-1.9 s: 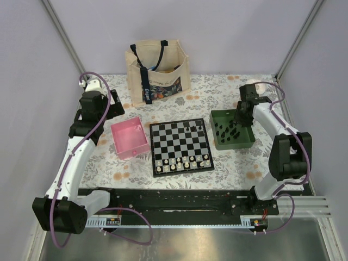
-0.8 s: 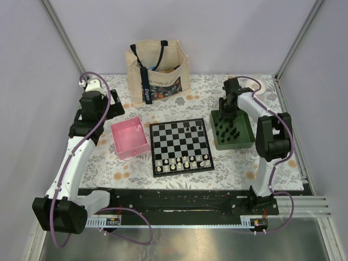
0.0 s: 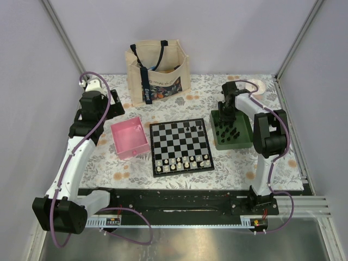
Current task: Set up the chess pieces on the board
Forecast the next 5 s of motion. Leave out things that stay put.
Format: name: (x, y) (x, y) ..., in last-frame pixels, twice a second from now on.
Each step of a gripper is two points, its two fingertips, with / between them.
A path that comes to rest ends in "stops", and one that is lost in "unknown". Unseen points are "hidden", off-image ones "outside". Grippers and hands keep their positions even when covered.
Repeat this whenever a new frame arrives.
black chess pawn: (221, 127) (221, 127) (221, 127) (221, 125) (206, 120) (186, 118) (182, 129) stops
robot's right gripper: (220, 125)/(224, 125) (219, 126)/(224, 127) (220, 126)/(223, 126) (221, 125)/(222, 125) (219, 108)/(220, 108) (181, 123)/(181, 122) (182, 129)/(183, 129) (181, 128)/(182, 128) (178, 126)/(184, 125) (209, 107)/(218, 107) (228, 121)/(238, 123)

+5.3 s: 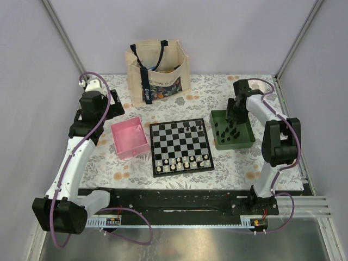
tall black chess piece: (231, 126) (231, 126) (231, 126) (231, 126) (231, 126) (231, 126) (232, 119) (206, 104) (182, 110) (174, 119) (174, 122)
robot's right gripper: (228, 122)/(237, 123) (228, 123)/(236, 125) (229, 125)/(235, 126) (229, 124)/(234, 125) (231, 124)/(233, 124) (232, 124)/(233, 124) (233, 120)/(235, 120) (214, 104)/(216, 104) (182, 110)/(183, 109) (174, 118)/(175, 117) (174, 122)/(176, 121)

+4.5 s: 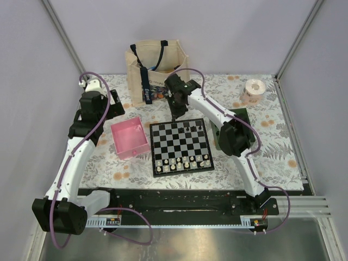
robot's right gripper: (174, 118)/(175, 118) (174, 122)/(176, 122) (174, 124)/(176, 123) (173, 124)/(177, 123) (170, 122)/(178, 120) (217, 107)/(226, 108) (230, 122)/(237, 124) (226, 124)/(231, 125) (223, 126)/(229, 127) (224, 129)/(229, 129) (225, 120)/(232, 121)

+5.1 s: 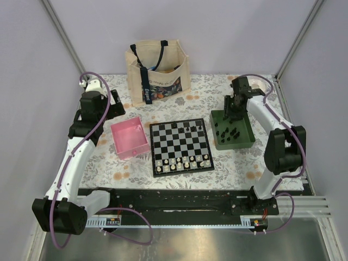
tall black chess piece: (223, 134) (223, 134) (223, 134) (223, 134) (223, 134) (224, 131) (212, 115) (192, 110) (183, 118) (183, 122) (181, 123)
robot's right gripper: (224, 119)/(231, 120) (220, 127)/(228, 128) (221, 130)/(228, 131) (221, 133)/(227, 134) (221, 133)/(226, 133) (223, 133)/(225, 133) (219, 107)/(221, 107) (189, 112)/(191, 112) (183, 116)/(185, 115) (182, 120)/(184, 120) (180, 122)/(182, 122)

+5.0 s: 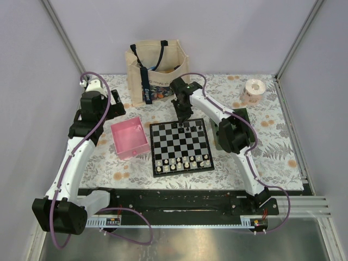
robot's right gripper: (180, 122)/(182, 122) (179, 123)/(181, 122) (179, 123)/(183, 122) (175, 118)/(182, 116) (209, 109)/(219, 109) (224, 124)/(232, 125) (223, 124)/(230, 124) (223, 125)/(230, 125) (223, 127)/(230, 127) (224, 129)/(229, 129) (226, 129)/(227, 129)

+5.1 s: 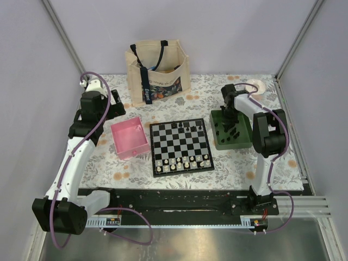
small black chess piece: (226, 129) (221, 123) (209, 122) (197, 121) (193, 123) stops
robot's left gripper: (103, 110)/(122, 105) (102, 110)/(122, 105) (102, 110)/(122, 105) (102, 110)/(122, 105) (102, 110)/(122, 105) (102, 110)/(122, 105) (113, 110)/(133, 107) (120, 110)/(139, 108) (119, 112)/(139, 110) (117, 114)/(137, 112) (117, 114)/(137, 113)
robot's right gripper: (226, 129)/(227, 129) (220, 110)/(221, 110) (194, 115)/(194, 115) (194, 120)/(194, 120) (193, 122)/(194, 122) (190, 122)/(196, 121) (205, 104)/(214, 104) (228, 120)/(236, 122) (215, 126)/(223, 127) (215, 128)/(222, 129) (218, 124)/(225, 125)

